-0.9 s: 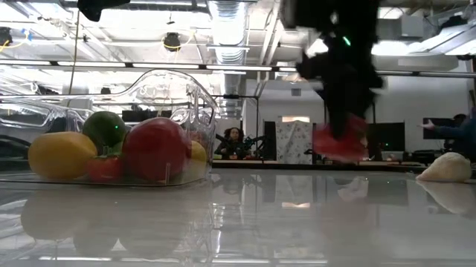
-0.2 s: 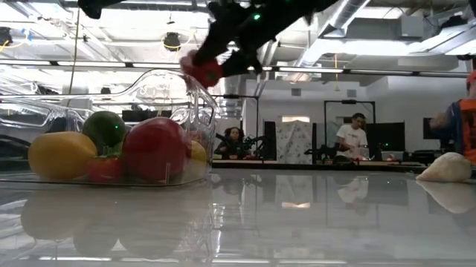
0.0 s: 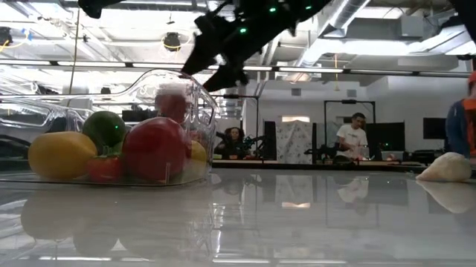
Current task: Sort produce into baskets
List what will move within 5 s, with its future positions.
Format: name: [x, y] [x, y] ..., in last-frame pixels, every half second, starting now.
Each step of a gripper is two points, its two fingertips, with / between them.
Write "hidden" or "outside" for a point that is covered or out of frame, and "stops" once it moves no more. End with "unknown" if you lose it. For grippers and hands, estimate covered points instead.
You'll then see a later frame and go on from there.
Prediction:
red toy fruit: [171, 104] [154, 124] [144, 136] stops
white garlic bulb: [447, 168] [447, 168] [447, 168] [447, 168] [429, 163] [320, 91] [207, 37] [167, 100] hidden hidden hidden
robot's left gripper: outside outside outside outside outside outside outside outside outside [127, 0]/outside [123, 17]/outside
robot's right gripper: [182, 74]/[202, 91] [314, 110]/[322, 103] [439, 141]/[438, 129] [468, 173]/[465, 157] [444, 175]/[443, 165] [311, 103]/[320, 111] [205, 29]/[213, 47] [164, 75]/[177, 89] [214, 65]/[224, 77] [274, 60]/[278, 75] [314, 43]/[316, 58]

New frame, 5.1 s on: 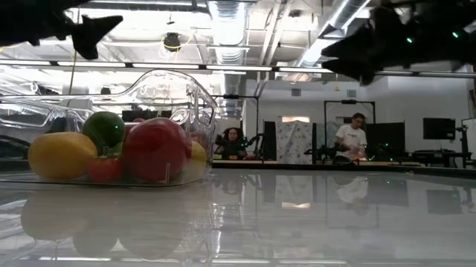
robot's left gripper: [122, 16]/outside [124, 34]/[107, 13] [126, 38]/[113, 25] [129, 55]/[124, 44] [129, 68]/[124, 59] stops
robot's right gripper: [320, 50]/[321, 65] [341, 62]/[341, 75] [355, 78]/[355, 92] [360, 70]/[361, 84] [361, 80]/[361, 92] [361, 85]/[362, 97] stops

